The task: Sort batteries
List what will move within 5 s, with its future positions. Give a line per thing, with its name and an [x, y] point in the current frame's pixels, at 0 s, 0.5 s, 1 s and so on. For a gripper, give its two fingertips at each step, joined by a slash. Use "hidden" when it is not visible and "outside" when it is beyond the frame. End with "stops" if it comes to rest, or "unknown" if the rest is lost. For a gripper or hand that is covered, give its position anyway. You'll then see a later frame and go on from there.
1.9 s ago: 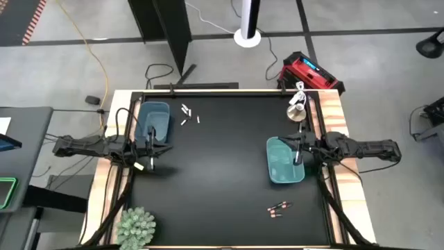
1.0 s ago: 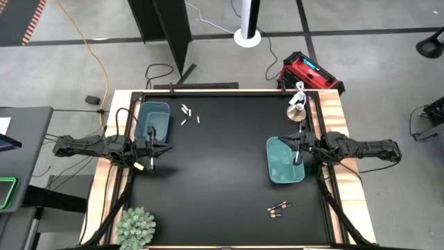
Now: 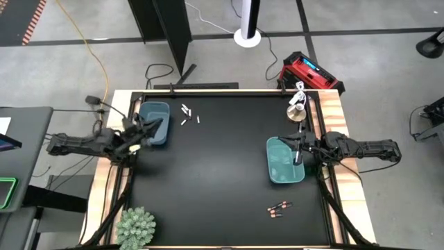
left gripper: [162, 118]/[163, 119] [180, 114]/[182, 117] [194, 112]/[197, 115] [194, 116]/[199, 118] [194, 120]/[202, 120] [195, 120]/[202, 120] [195, 121]/[202, 120] [196, 120]/[201, 120] [197, 120]/[200, 120] [198, 117]/[201, 117] [189, 116]/[192, 116]
right gripper: [278, 138]/[278, 139] [280, 136]/[280, 137] [282, 134]/[282, 135] [281, 131]/[281, 133] [281, 129]/[281, 131] stops

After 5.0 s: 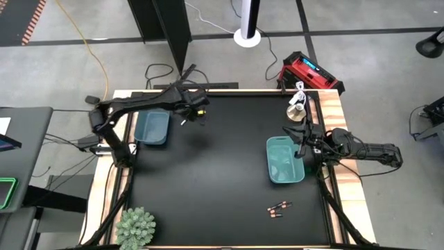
black and copper battery: [282, 204] [282, 204] [282, 204] [282, 204] [282, 204] [282, 204] [282, 204] [282, 204] [282, 204] [281, 203] [277, 195]
left gripper: [189, 116]/[192, 116] [165, 120]/[168, 120] [155, 125]/[158, 126] [161, 126]/[165, 123] [166, 127]/[172, 121] [179, 134]/[185, 126] [188, 139]/[194, 131] stops
right gripper: [282, 127]/[282, 128] [282, 127]/[282, 128] [282, 127]/[282, 128] [286, 126]/[286, 128] [290, 125]/[289, 127] [286, 132]/[287, 137] [279, 155]/[284, 164] [276, 181]/[288, 192] [283, 200]/[290, 210] stops

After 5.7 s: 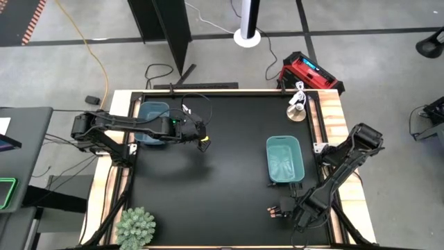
left gripper: [190, 139]/[196, 131] [190, 140]/[196, 131] [190, 142]/[196, 133] [190, 142]/[196, 133] [190, 142]/[196, 133] [190, 142]/[196, 133] [190, 141]/[196, 132] [187, 134]/[194, 129] [182, 120]/[191, 124] stops
right gripper: [284, 203]/[286, 209] [284, 205]/[285, 208] [291, 193]/[293, 196] [290, 161]/[291, 164] [285, 152]/[286, 156] [282, 152]/[284, 160] [277, 158]/[281, 170] [271, 169]/[276, 182] [268, 173]/[273, 185] [263, 175]/[266, 187] [255, 174]/[256, 185]

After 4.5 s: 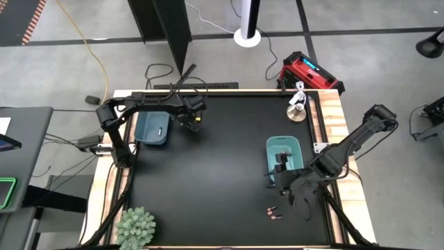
small white battery: hidden hidden hidden hidden hidden hidden hidden [156, 124] [148, 127] stops
left gripper: [181, 122]/[189, 126] [180, 122]/[188, 126] [180, 121]/[187, 125] [181, 121]/[187, 124] [183, 121]/[186, 123] [182, 122]/[185, 123] [162, 120]/[165, 121] [152, 120]/[160, 123] [160, 116]/[169, 119] [173, 117]/[181, 122] [177, 120]/[184, 125]
right gripper: [263, 175]/[266, 187] [255, 174]/[256, 185] [252, 175]/[254, 187] [252, 175]/[254, 187] [252, 175]/[254, 187] [252, 175]/[254, 187] [252, 175]/[254, 187] [251, 176]/[253, 187] [251, 173]/[253, 185] [260, 183]/[265, 195] [264, 193]/[270, 203]

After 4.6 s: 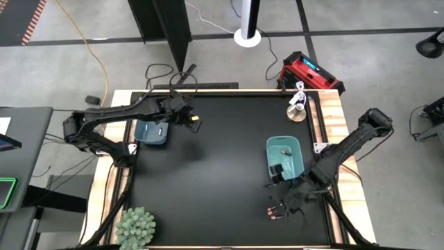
black and copper battery: [272, 208] hidden hidden hidden [272, 208] [272, 208] [271, 206] [269, 204] [268, 200] [266, 197] [264, 193]
right gripper: [263, 186]/[268, 197] [264, 195]/[270, 205] [267, 203]/[273, 212] [271, 209]/[275, 219] [273, 213]/[276, 222] [273, 214]/[275, 221] [274, 215]/[275, 220] [275, 215]/[275, 219] [275, 217]/[275, 220] [275, 219]/[275, 222] [278, 191]/[279, 195]

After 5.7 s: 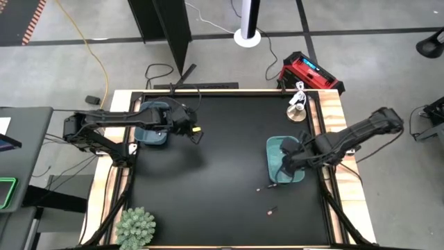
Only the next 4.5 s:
black and copper battery: [273, 210] [273, 210] [273, 210] [273, 210] [273, 210] hidden hidden hidden hidden [279, 148]
right gripper: [282, 153]/[283, 156] [278, 154]/[281, 162] [274, 173]/[277, 183] [272, 201]/[276, 211] [270, 208]/[274, 215] [271, 209]/[273, 212] [266, 208]/[268, 211] [273, 175]/[274, 179] [275, 155]/[278, 161] [270, 165]/[274, 176]

